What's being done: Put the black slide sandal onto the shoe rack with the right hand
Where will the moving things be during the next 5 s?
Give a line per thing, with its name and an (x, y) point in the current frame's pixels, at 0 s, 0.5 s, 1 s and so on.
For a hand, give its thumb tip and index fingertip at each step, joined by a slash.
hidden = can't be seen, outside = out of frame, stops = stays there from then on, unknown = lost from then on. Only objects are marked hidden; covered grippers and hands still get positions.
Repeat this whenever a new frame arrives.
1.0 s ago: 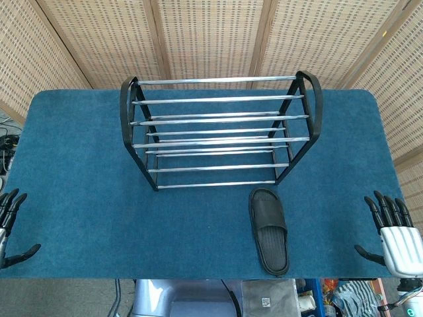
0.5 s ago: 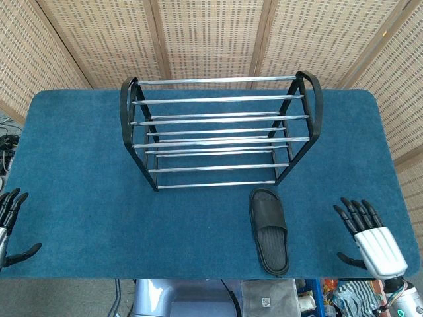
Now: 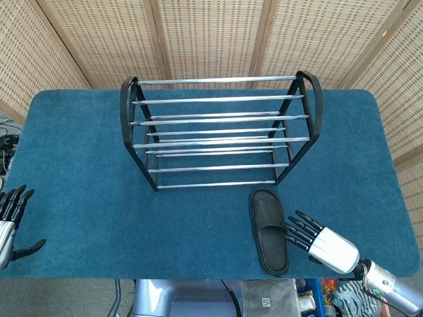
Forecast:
black slide sandal: (269, 231) (269, 231) (269, 231) (267, 231) (266, 232) (267, 236) (272, 235) (278, 232) (276, 217) (261, 198) (254, 166)
left robot hand: (46, 240)/(34, 190) (50, 239)/(41, 189) (51, 239)/(42, 188) (51, 238)/(42, 188) (50, 238)/(41, 188) (50, 238)/(41, 188) (51, 239)/(43, 188) (51, 239)/(42, 188) (51, 238)/(42, 187) (52, 237)/(43, 187) (52, 234)/(44, 185)
right robot hand: (309, 258)/(281, 234) (284, 257)/(260, 248) (276, 255)/(254, 251) (267, 252)/(245, 248) (263, 252)/(243, 251) (264, 257)/(250, 259) (271, 262)/(256, 265) (279, 264)/(264, 267) (275, 252)/(260, 255) (259, 231)/(245, 234) (248, 197)/(233, 199)

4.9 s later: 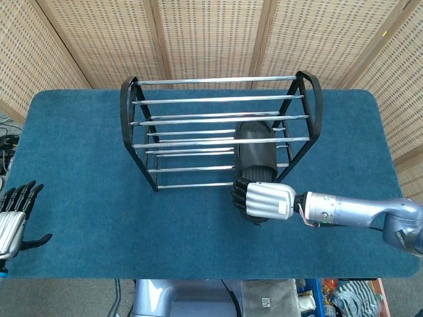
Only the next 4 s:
black slide sandal: (255, 170) (249, 152) (248, 140) (248, 137) (242, 143) (239, 145) stops
right robot hand: (250, 200)/(235, 202) (241, 183)/(226, 184) (238, 171)/(223, 171) (236, 166)/(218, 159) (233, 168)/(210, 151) (235, 174)/(214, 159) (242, 185)/(222, 173) (279, 205)/(255, 189) (342, 227)/(341, 186)

